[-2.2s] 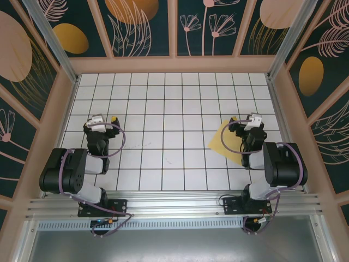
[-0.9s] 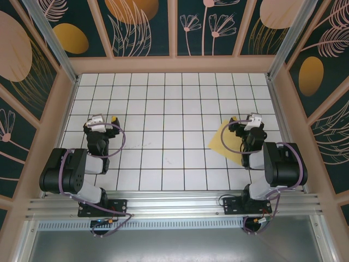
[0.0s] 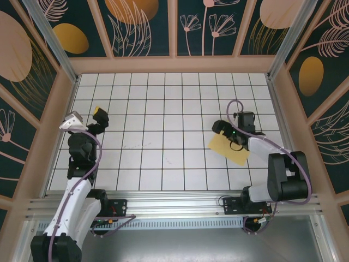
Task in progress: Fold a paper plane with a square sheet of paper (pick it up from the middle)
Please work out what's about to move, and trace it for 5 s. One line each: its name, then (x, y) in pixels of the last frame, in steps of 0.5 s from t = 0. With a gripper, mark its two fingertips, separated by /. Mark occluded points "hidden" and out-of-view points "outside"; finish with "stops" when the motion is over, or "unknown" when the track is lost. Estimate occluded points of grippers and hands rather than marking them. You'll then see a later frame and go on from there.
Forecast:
yellow square paper: (234, 143) (218, 138) (203, 140) (197, 142) (194, 143) stops
robot's left gripper: (81, 116)/(98, 108) (105, 126)/(119, 119) (115, 130)/(127, 123) (128, 135)/(139, 129) (138, 138)/(150, 133) (137, 136)/(150, 131) (141, 137)/(152, 133) stops
robot's right gripper: (216, 126)/(230, 134) (203, 130)/(216, 135) (184, 140)/(198, 140) (194, 133)/(208, 135) (191, 129)/(210, 130) (188, 142)/(204, 142) (185, 142)/(203, 141) (183, 142)/(201, 140) stops

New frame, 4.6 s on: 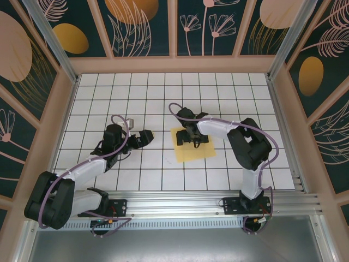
yellow square paper: (193, 143) (192, 143) (185, 138) (183, 141) (188, 142) (190, 143) stops
robot's left gripper: (142, 138)/(153, 134) (142, 139)/(153, 135) (139, 136)/(151, 132) (139, 135)/(151, 131) (147, 135)/(156, 133) (161, 135)/(167, 134) (165, 137)/(172, 136) stops
robot's right gripper: (183, 143)/(201, 141) (186, 141)/(197, 140) (178, 129)/(183, 130) (182, 138)/(187, 141) (188, 138)/(198, 143) (193, 141)/(204, 145) stops

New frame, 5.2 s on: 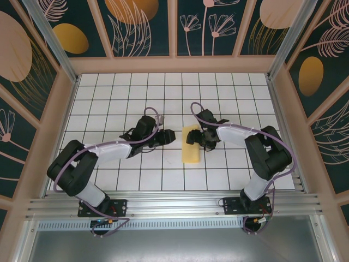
robot's left gripper: (171, 137)/(176, 136) (181, 140)/(182, 140) (184, 141)/(184, 140) stops
robot's right gripper: (191, 143)/(205, 146) (192, 143)/(205, 146) (192, 143)/(205, 146) (192, 143)/(205, 146) (191, 143)/(205, 147) (190, 142)/(205, 145) (196, 137)/(199, 138) (195, 147)/(197, 147) (197, 148)/(199, 149) (196, 145)/(199, 146) (195, 147)/(197, 148)

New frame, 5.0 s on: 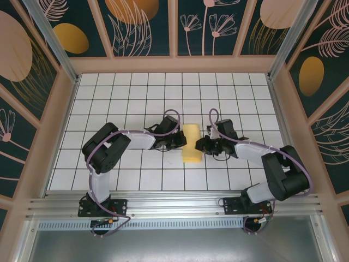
robot's right gripper: (195, 147)/(197, 148) (197, 155)/(199, 156) (197, 155)/(199, 156) (198, 157)/(200, 158) (198, 159)/(200, 160) (197, 141)/(198, 142) (197, 137)/(199, 138) (197, 136)/(199, 138) (198, 131)/(200, 132) (198, 123)/(200, 124) (198, 126)/(200, 127)

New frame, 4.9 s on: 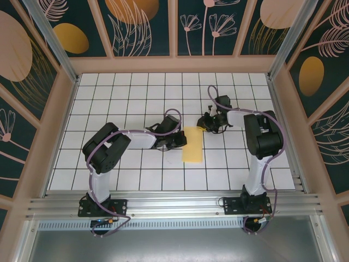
robot's left gripper: (185, 142)/(185, 142) (185, 142)/(185, 142) (185, 142)/(185, 142) (185, 142)/(185, 142) (184, 142)/(185, 142) (184, 142)/(185, 142) (184, 142)/(185, 142) (184, 142)/(185, 142) (184, 142)/(185, 142) (184, 142)/(185, 142) (179, 135)/(183, 134)
robot's right gripper: (197, 126)/(199, 127) (198, 122)/(199, 123) (197, 128)/(198, 128) (198, 128)/(199, 129) (198, 131)/(199, 132) (198, 142)/(200, 143) (196, 152)/(198, 153) (195, 150)/(197, 151) (197, 157)/(199, 158) (198, 159)/(200, 160) (200, 147)/(204, 149)

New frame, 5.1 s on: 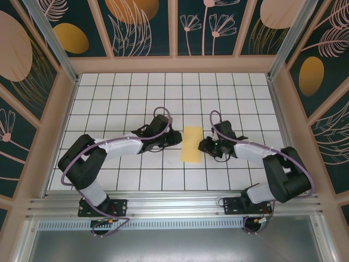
robot's left gripper: (176, 139)/(181, 138) (177, 145)/(181, 143) (178, 145)/(182, 143) (178, 145)/(183, 143) (179, 146)/(184, 144) (180, 148)/(185, 146) (181, 149)/(186, 147) (183, 148)/(187, 146) (186, 145)/(190, 143) (190, 140)/(192, 139) (188, 142)/(188, 142)

